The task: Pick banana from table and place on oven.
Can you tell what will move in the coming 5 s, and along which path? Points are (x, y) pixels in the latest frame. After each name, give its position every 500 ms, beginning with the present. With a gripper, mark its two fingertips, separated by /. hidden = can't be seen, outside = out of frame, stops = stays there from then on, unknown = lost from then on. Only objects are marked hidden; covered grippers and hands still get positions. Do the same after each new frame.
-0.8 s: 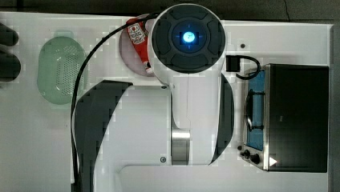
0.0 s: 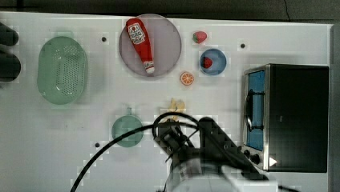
peeled toy banana: (173, 112) hidden (173, 112) (173, 112) (173, 112) (173, 113) (175, 114) (178, 111) (188, 104) hidden hidden
gripper: (203, 162)/(175, 129) (190, 134)/(170, 111) (187, 127)/(171, 108) (187, 122)/(172, 105) (186, 124)/(171, 108) (180, 119)/(174, 112) (183, 119)/(177, 112) (190, 111)/(182, 102) (208, 105)/(197, 91) (245, 108)/(236, 95) (295, 118)/(287, 108)

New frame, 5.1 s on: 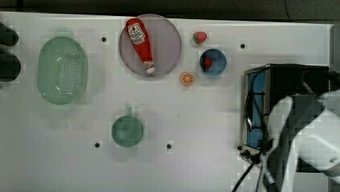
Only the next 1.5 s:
gripper: (304, 120)/(296, 111) (315, 128)/(305, 119) (321, 128)/(298, 108) (327, 119)/(299, 100)

